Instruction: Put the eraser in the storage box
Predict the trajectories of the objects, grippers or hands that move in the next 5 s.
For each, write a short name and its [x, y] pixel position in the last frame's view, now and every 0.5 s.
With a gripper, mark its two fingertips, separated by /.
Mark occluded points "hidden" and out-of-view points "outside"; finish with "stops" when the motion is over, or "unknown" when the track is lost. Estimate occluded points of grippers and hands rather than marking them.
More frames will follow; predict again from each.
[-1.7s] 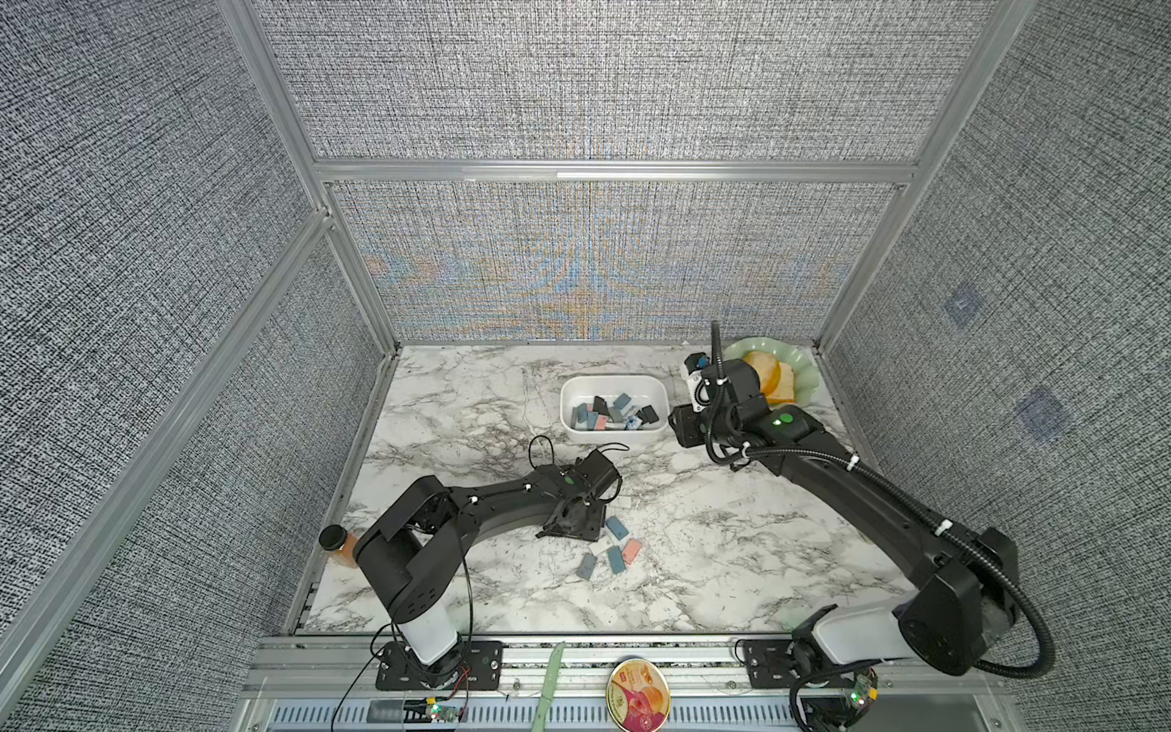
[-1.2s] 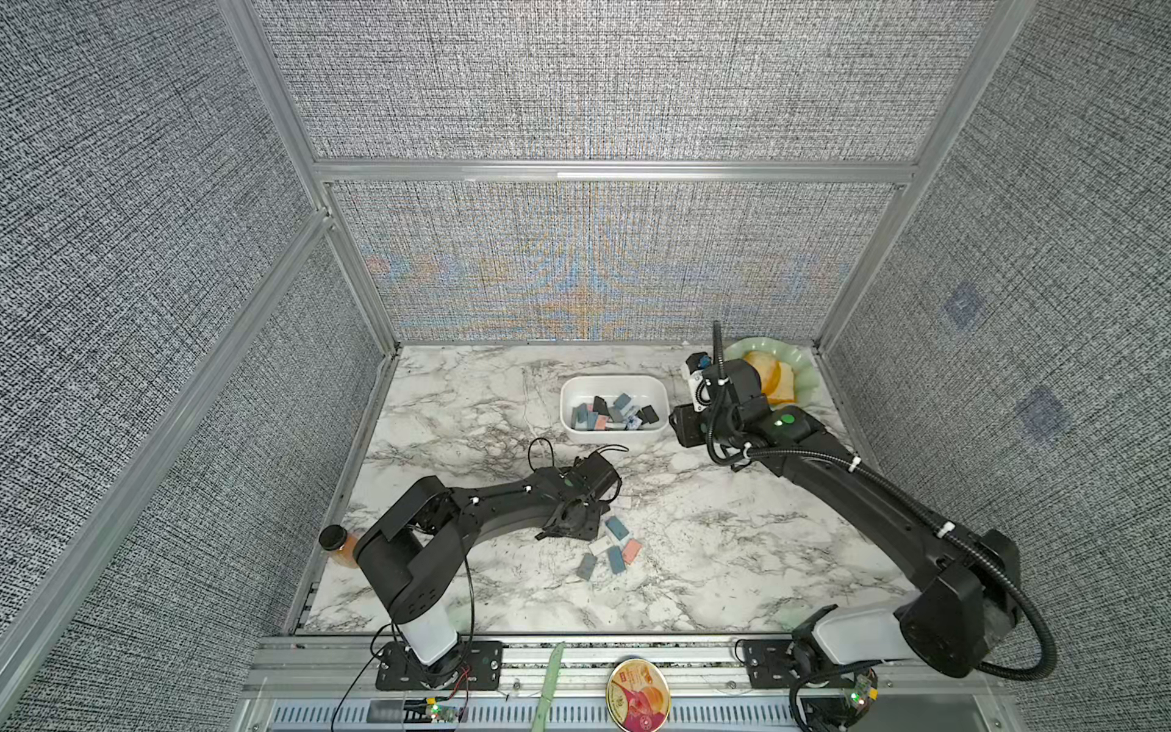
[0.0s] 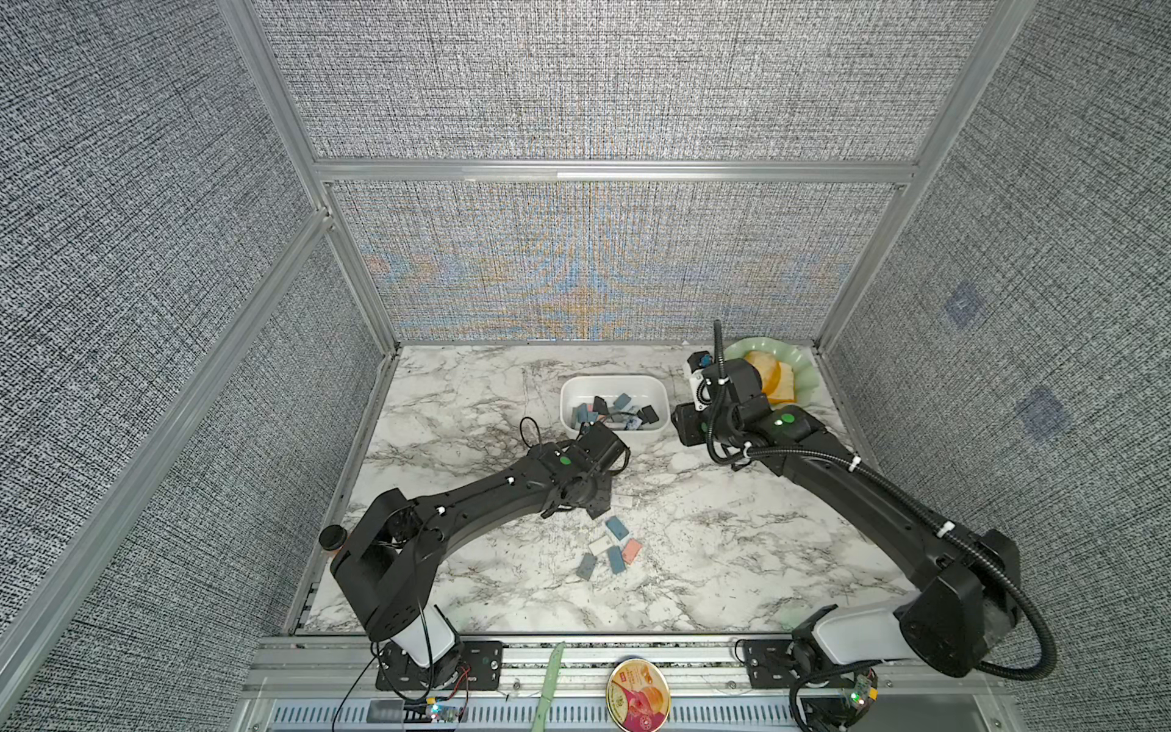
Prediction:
robot's left gripper: [585, 490]/[597, 492] [596, 422]/[607, 423] [601, 412]/[612, 413] [599, 415]/[617, 417] [596, 378]/[618, 380] [563, 391]/[587, 393] [539, 417]/[565, 417] [527, 427]/[553, 426] stops
robot's right gripper: [673, 417]/[693, 413] [680, 414]/[700, 411] [687, 430]/[707, 427] [688, 431]/[708, 428] [678, 436]/[698, 432] [646, 482]/[666, 474] [622, 507]/[651, 490] [603, 510]/[631, 489] [602, 511]/[628, 493] [610, 512]/[626, 502] [613, 506]/[628, 497]

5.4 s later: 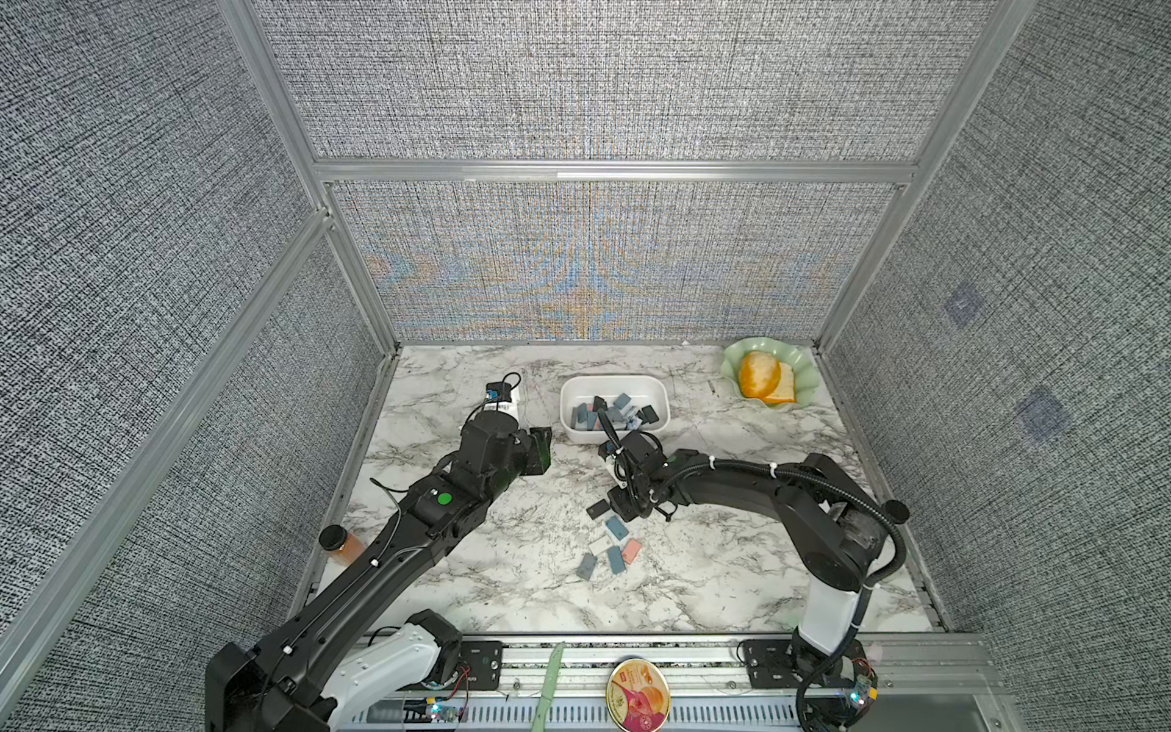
white eraser: [637, 520] [637, 520] [637, 520] [637, 520] [637, 520] [637, 516] hidden [633, 423] stops
robot's left gripper: [524, 432]/[550, 431] [522, 434]/[548, 432] [521, 435]/[547, 433] [520, 436]/[546, 434] [518, 438]/[544, 435] [516, 440]/[542, 437] [514, 441]/[540, 438] [512, 447]/[538, 444] [511, 454]/[536, 450] [531, 464]/[556, 464] [573, 521]/[598, 530]
robot's right gripper: [613, 509]/[627, 499] [614, 504]/[625, 496] [622, 506]/[632, 499] [622, 508]/[635, 500] [622, 511]/[636, 502] [625, 505]/[633, 500] [627, 463]/[635, 459] [622, 410]/[631, 407] [619, 411]/[632, 406] [625, 397]/[642, 391] [651, 408]/[672, 402]

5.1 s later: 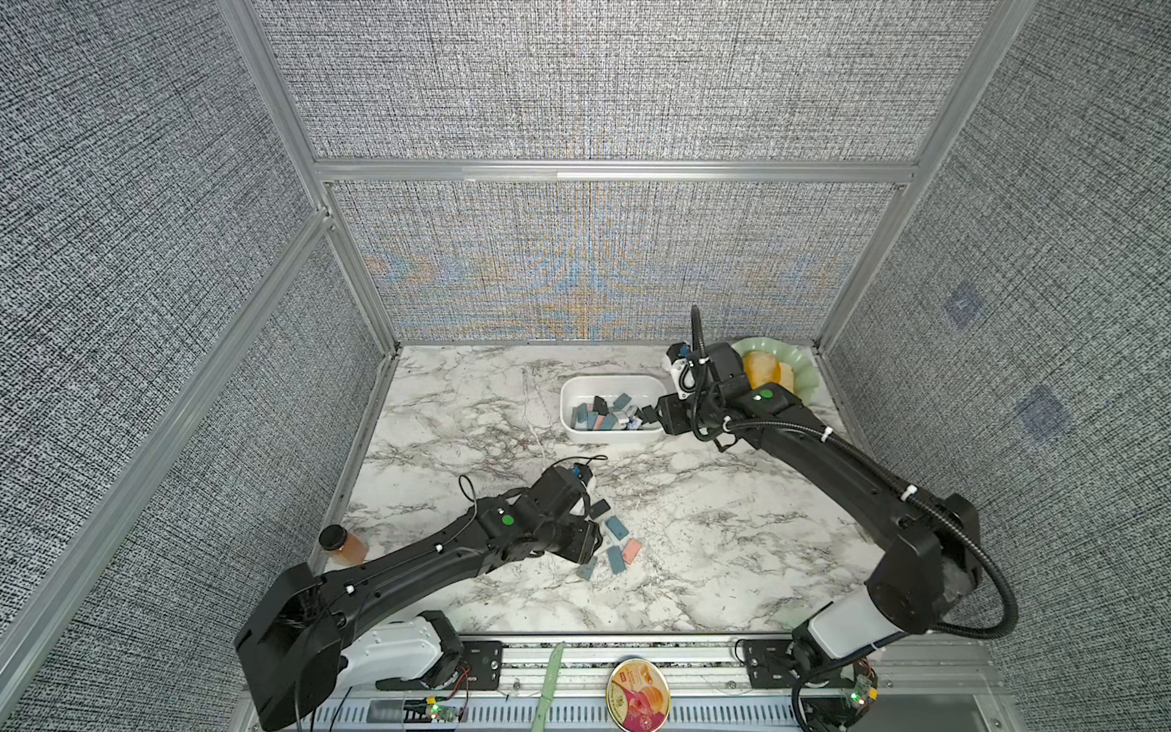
grey eraser: [585, 565] hidden hidden hidden hidden hidden hidden hidden hidden [611, 423] [611, 423]
robot's left gripper: [577, 533]/[602, 543] [577, 565]/[604, 575] [569, 567]/[596, 576] [572, 566]/[591, 572] [579, 566]/[589, 570] [592, 552]/[602, 555] [600, 487]/[611, 489] [604, 429]/[614, 431] [603, 420]/[615, 422] [597, 408]/[620, 411] [579, 383]/[605, 385]
robot's right gripper: [655, 413]/[676, 407] [663, 420]/[685, 415] [664, 424]/[686, 419] [665, 426]/[687, 421] [666, 427]/[688, 422] [665, 427]/[687, 422] [676, 422]/[698, 418] [699, 424]/[724, 421] [707, 433]/[733, 431] [695, 444]/[722, 440] [651, 491]/[675, 483]

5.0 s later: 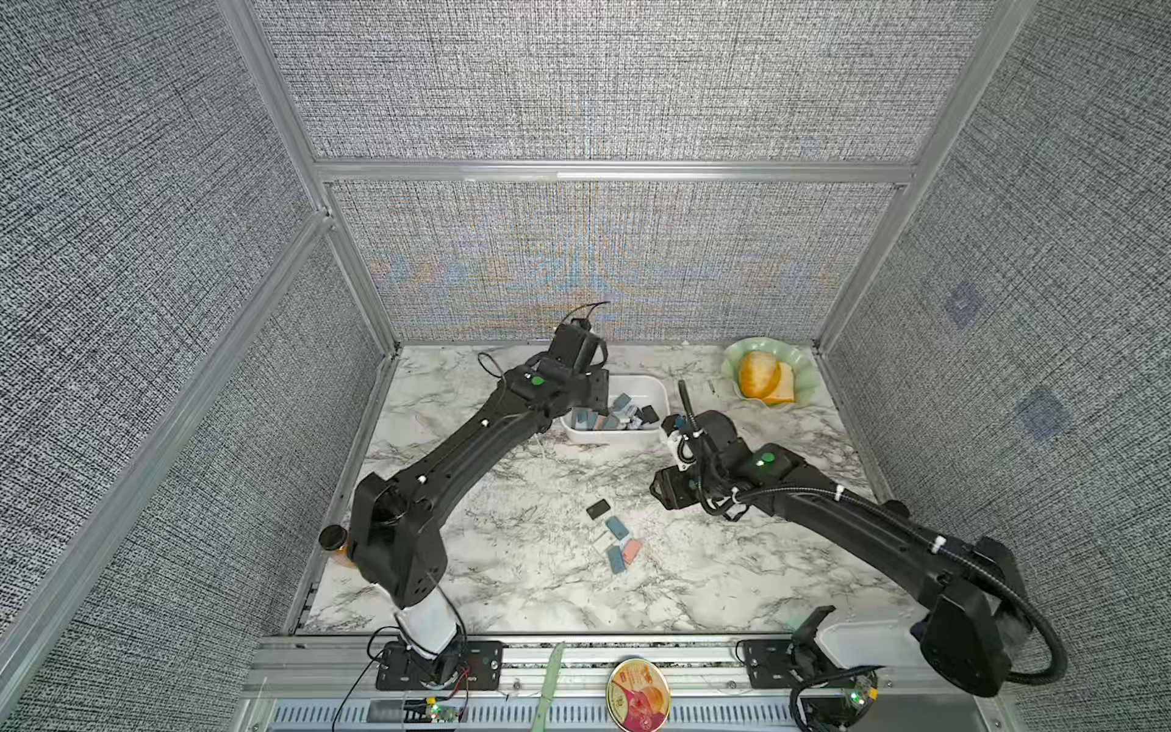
robot's left gripper: [579, 383]/[605, 385] [548, 415]/[574, 414] [530, 422]/[556, 421] [530, 424]/[556, 422] [530, 427]/[556, 424] [530, 427]/[556, 425] [530, 429]/[557, 427] [531, 431]/[556, 428] [529, 435]/[555, 432] [529, 445]/[554, 442] [532, 448]/[557, 446]
robot's right gripper: [651, 491]/[675, 483] [614, 510]/[636, 498] [606, 531]/[627, 518] [602, 526]/[622, 514] [608, 525]/[626, 514] [613, 530]/[631, 518] [617, 532]/[629, 523] [622, 528]/[630, 522] [625, 467]/[633, 463] [620, 408]/[628, 405] [618, 412]/[628, 408]

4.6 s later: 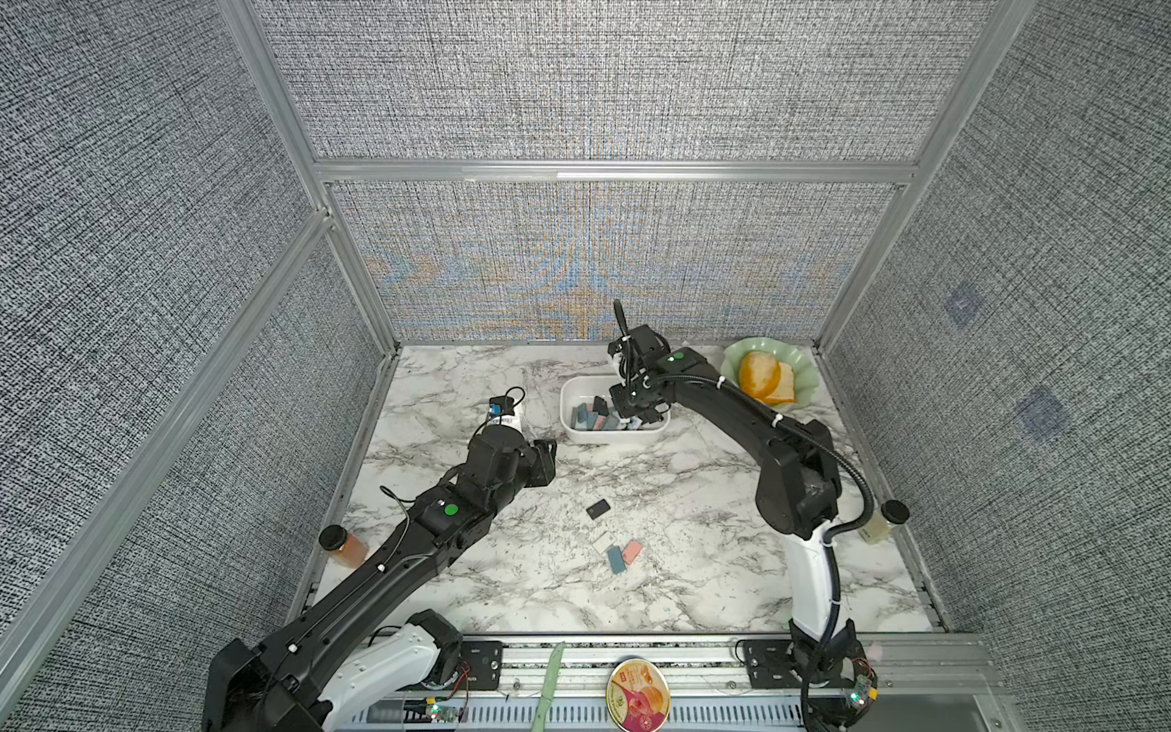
robot's left gripper: [529, 446]/[554, 443] [532, 449]/[557, 446] [537, 446]/[563, 446] [561, 442]/[585, 447] [578, 463]/[598, 472] [588, 487]/[609, 502] [586, 497]/[607, 514] [588, 506]/[606, 521] [597, 510]/[604, 516] [605, 498]/[613, 504] [616, 445]/[625, 449]
robot's right gripper: [618, 406]/[626, 403] [617, 412]/[629, 408] [618, 399]/[637, 393] [661, 400]/[685, 394] [704, 439]/[733, 435] [710, 448]/[739, 447] stops

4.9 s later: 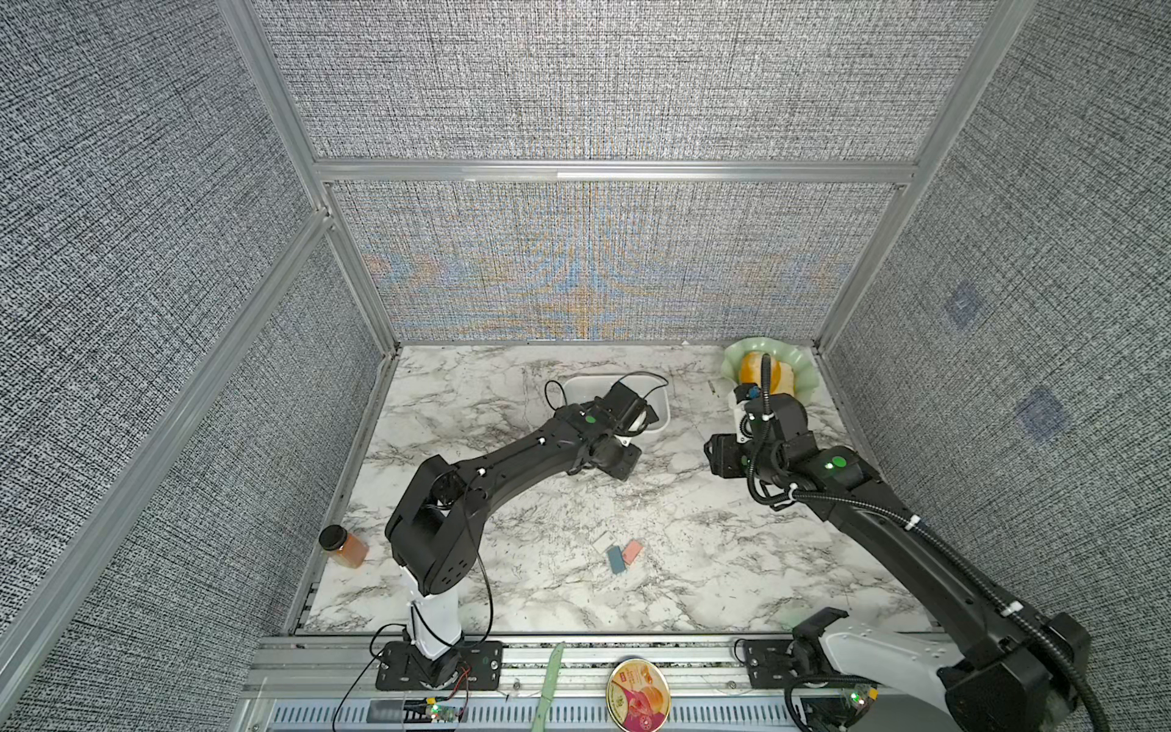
robot's left gripper: [617, 458]/[625, 463] [610, 413]/[618, 415] [604, 409]/[623, 412] [598, 392]/[623, 395] [555, 409]/[581, 409] [541, 427]/[567, 427] [542, 434]/[568, 433] [540, 438]/[566, 437] [537, 442]/[563, 442] [531, 446]/[557, 447] [521, 448]/[547, 449]
robot's right gripper: [706, 447]/[734, 446] [703, 449]/[731, 448] [699, 450]/[727, 449] [675, 485]/[702, 479] [640, 531]/[666, 524] [629, 541]/[661, 540] [626, 546]/[658, 547] [623, 543]/[656, 544] [623, 543]/[652, 545] [620, 547]/[649, 551] [624, 551]/[640, 554]

